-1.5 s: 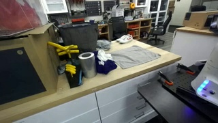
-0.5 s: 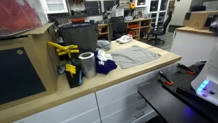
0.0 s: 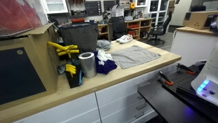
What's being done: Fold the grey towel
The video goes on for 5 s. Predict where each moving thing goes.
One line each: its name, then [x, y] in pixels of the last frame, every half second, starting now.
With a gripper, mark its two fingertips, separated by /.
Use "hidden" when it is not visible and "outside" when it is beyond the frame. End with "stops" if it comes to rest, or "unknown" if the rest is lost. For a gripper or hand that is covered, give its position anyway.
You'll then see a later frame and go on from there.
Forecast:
gripper: [176, 4]/[167, 1] [169, 12]/[161, 10] [164, 21]/[156, 20] [160, 27]/[152, 27] [161, 29]/[153, 30] [161, 35]/[154, 36] [151, 38]/[145, 40] [146, 41]/[141, 43] [143, 43]/[138, 44] [141, 44]/[137, 46] [140, 45]/[136, 47]

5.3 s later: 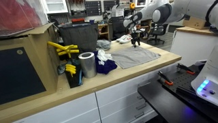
gripper: [139, 46]/[136, 47] [137, 46]/[135, 48] [136, 47]/[136, 47] [137, 41]/[137, 41] [137, 39]/[137, 39] [137, 40]/[137, 40] [134, 40]/[134, 40] [133, 41]/[133, 41] [133, 42]/[133, 42] [134, 44]/[133, 44] [134, 47]/[133, 47]

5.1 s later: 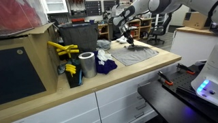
grey towel: [134, 55] [134, 55] [134, 56] [134, 56] [135, 58] [138, 59] [136, 56] [134, 53] [133, 50] [132, 52] [132, 54]
gripper: [134, 47]/[134, 47] [135, 47]/[135, 47] [135, 49]/[135, 49] [138, 54]/[138, 54] [146, 60]/[146, 60] [143, 56]/[142, 56] [138, 33]/[138, 33] [136, 33]/[136, 33] [134, 32]/[133, 32] [135, 34]/[135, 34] [137, 40]/[137, 40]

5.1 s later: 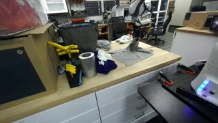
gripper: [137, 41]/[137, 41] [139, 44]/[139, 44] [138, 44]/[138, 45] [138, 46]/[138, 46] [138, 47]/[138, 47] [138, 47]/[138, 47] [138, 47]/[138, 47] [138, 48]/[138, 48] [132, 52]/[132, 52] [130, 57]/[130, 57] [131, 59]/[129, 60]

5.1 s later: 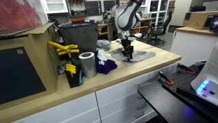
gripper: [131, 59]/[129, 60] [128, 54]/[122, 57] [128, 48]/[121, 50] [126, 47]/[118, 49] [119, 49]/[112, 51] [115, 50]/[109, 52] [113, 52]/[108, 54] [109, 53]/[108, 53] [106, 51]/[105, 52] [106, 50]/[105, 51] [108, 49]/[108, 49]

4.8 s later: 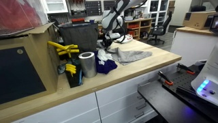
grey towel: [128, 56] [128, 55] [128, 55] [129, 55] [131, 55] [132, 55] [133, 55] [134, 55] [136, 55] [137, 55] [138, 55]
gripper: [107, 50]/[106, 50] [110, 45]/[109, 45] [114, 43]/[113, 43] [120, 42]/[119, 42] [126, 41]/[126, 41] [132, 42]/[131, 42] [136, 42]/[136, 42] [141, 42]/[140, 42] [147, 39]/[147, 39] [150, 39]/[149, 40] [151, 37]/[147, 40]

